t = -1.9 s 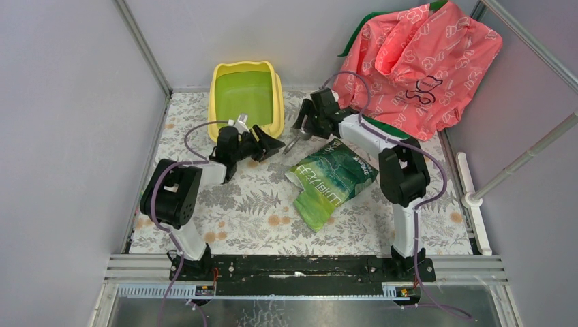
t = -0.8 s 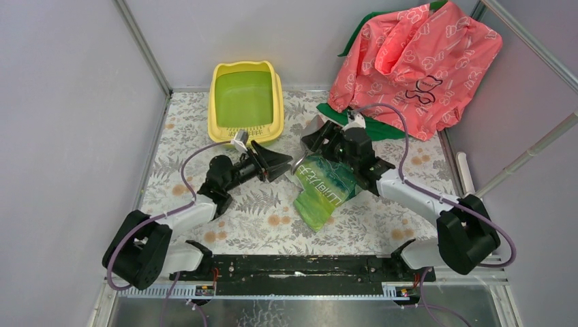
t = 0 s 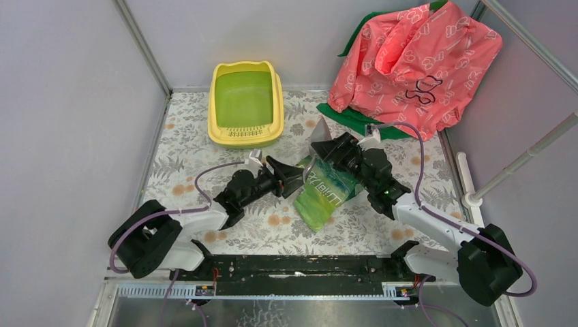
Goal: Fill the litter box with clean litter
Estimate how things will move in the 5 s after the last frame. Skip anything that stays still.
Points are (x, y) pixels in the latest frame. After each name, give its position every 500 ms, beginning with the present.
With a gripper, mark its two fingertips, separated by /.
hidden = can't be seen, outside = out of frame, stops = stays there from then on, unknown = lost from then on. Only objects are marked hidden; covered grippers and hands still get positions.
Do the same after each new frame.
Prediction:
metal scoop: (317, 143) (320, 146) (320, 148) (321, 151) (323, 150) (329, 140) (317, 154) (320, 166) (321, 172) (325, 190) (326, 197)
robot's left gripper: (305, 180)/(307, 170) (301, 178)/(301, 168) (313, 181)/(311, 170) (323, 178)/(320, 168) (332, 174)/(331, 171) (339, 174)/(341, 173) (311, 197)/(315, 199) (301, 206)/(305, 209) (298, 208)/(302, 211) (299, 220)/(303, 224) (297, 222)/(301, 226)
robot's right gripper: (314, 143)/(325, 150) (317, 147)/(328, 153) (316, 148)/(327, 155) (316, 152)/(327, 158) (318, 154)/(329, 160) (336, 149)/(348, 153) (347, 156)/(365, 158) (336, 156)/(354, 156) (341, 151)/(358, 149) (333, 160)/(348, 158) (335, 186)/(343, 184)

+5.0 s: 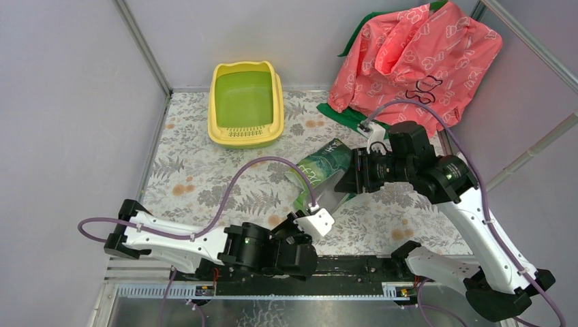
metal scoop: (326, 198) (326, 201) (319, 189) (324, 167) (316, 162) (308, 157) (299, 163) (298, 164) (298, 162) (297, 161) (292, 170)
robot's left gripper: (297, 222)/(301, 227) (297, 220)/(300, 224) (262, 163)/(289, 172) (256, 161)/(274, 156) (272, 171)/(274, 161) (276, 166)/(273, 156) (278, 165)/(277, 157) (280, 164)/(280, 162) (280, 167)/(281, 162) (280, 166)/(281, 164) (277, 173)/(278, 171)
robot's right gripper: (335, 187)/(342, 186) (334, 201)/(336, 201) (334, 185)/(337, 185) (340, 165)/(343, 165) (327, 164)/(328, 165) (319, 160)/(320, 162) (309, 166)/(310, 167) (308, 167)/(310, 168) (308, 164)/(310, 165) (307, 164)/(309, 166) (304, 162)/(316, 169)

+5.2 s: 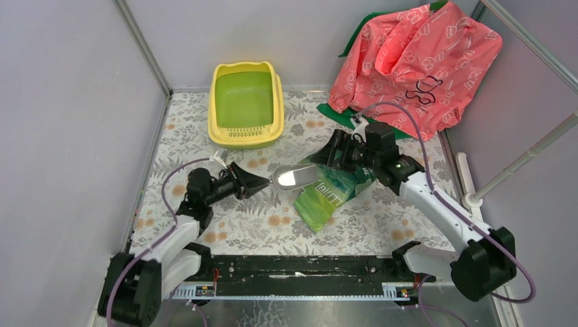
metal scoop: (287, 178) (275, 185) (267, 189) (266, 193) (268, 193) (270, 186) (289, 184) (295, 176) (303, 172) (314, 171) (324, 170)
robot's left gripper: (269, 182)/(270, 180) (254, 194)/(256, 191) (252, 197)/(253, 193) (251, 199)/(253, 196) (252, 202)/(253, 198) (254, 193)/(255, 190) (274, 193)/(276, 190) (278, 180)/(280, 177) (287, 178)/(289, 176) (294, 178)/(296, 175) (305, 176)/(307, 173)
robot's right gripper: (312, 159)/(327, 164) (332, 163)/(354, 166) (336, 166)/(358, 168) (336, 165)/(358, 168) (336, 166)/(357, 168) (335, 166)/(356, 169) (343, 160)/(364, 164) (371, 149)/(390, 160) (364, 150)/(381, 162) (360, 151)/(376, 161) (357, 151)/(374, 161)

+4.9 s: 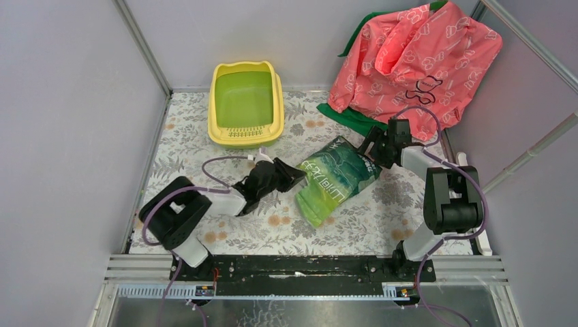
metal scoop: (322, 170) (335, 171) (334, 177) (320, 184) (305, 189) (293, 195) (282, 193) (274, 186) (269, 171) (255, 128) (235, 89)
robot's left gripper: (303, 176)/(305, 173) (318, 171)/(320, 169) (320, 179)/(321, 177) (303, 186)/(304, 184) (290, 191)/(291, 188) (277, 200)/(278, 196) (266, 196)/(266, 193) (257, 190)/(256, 187) (254, 181)/(253, 177) (240, 137)/(239, 133) (218, 94)/(218, 89)

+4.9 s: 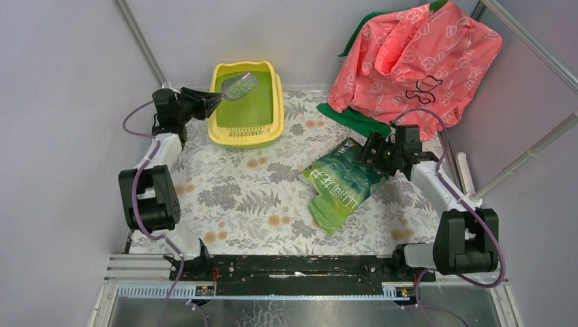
metal scoop: (233, 89) (249, 86) (250, 95) (266, 150) (281, 196) (287, 194) (288, 194) (289, 189) (303, 185) (312, 182) (311, 177)
robot's left gripper: (219, 97)/(219, 93) (237, 87)/(241, 85) (227, 90)/(232, 89) (239, 127)/(244, 126) (265, 197)/(268, 195) (269, 197)/(272, 195) (270, 200)/(272, 197) (272, 192)/(274, 189) (291, 187)/(293, 185) (294, 185)/(296, 182) (295, 183)/(297, 180)
robot's right gripper: (355, 159)/(373, 167) (355, 159)/(374, 167) (355, 159)/(374, 166) (360, 150)/(380, 158) (369, 145)/(390, 155) (375, 136)/(395, 148) (371, 134)/(390, 147) (369, 136)/(386, 148) (362, 136)/(380, 148) (360, 141)/(377, 152) (360, 144)/(377, 154)

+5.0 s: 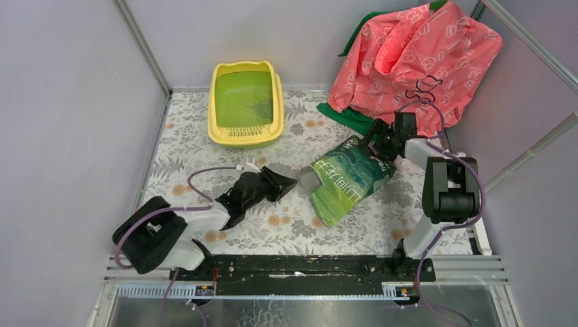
metal scoop: (311, 177) (323, 172) (334, 175) (343, 177) (341, 181) (327, 188) (309, 192) (296, 200) (284, 191) (266, 160) (245, 123)
robot's left gripper: (295, 184)/(297, 181) (307, 177)/(309, 174) (317, 180)/(319, 177) (332, 174)/(333, 171) (326, 183)/(326, 180) (309, 190)/(310, 187) (293, 196)/(294, 193) (280, 204)/(280, 201) (267, 194)/(267, 191) (264, 187)/(263, 184) (245, 133)/(244, 129)
robot's right gripper: (360, 144)/(377, 154) (359, 145)/(377, 155) (355, 146)/(373, 156) (358, 146)/(376, 156) (356, 149)/(375, 159) (355, 153)/(375, 162) stops

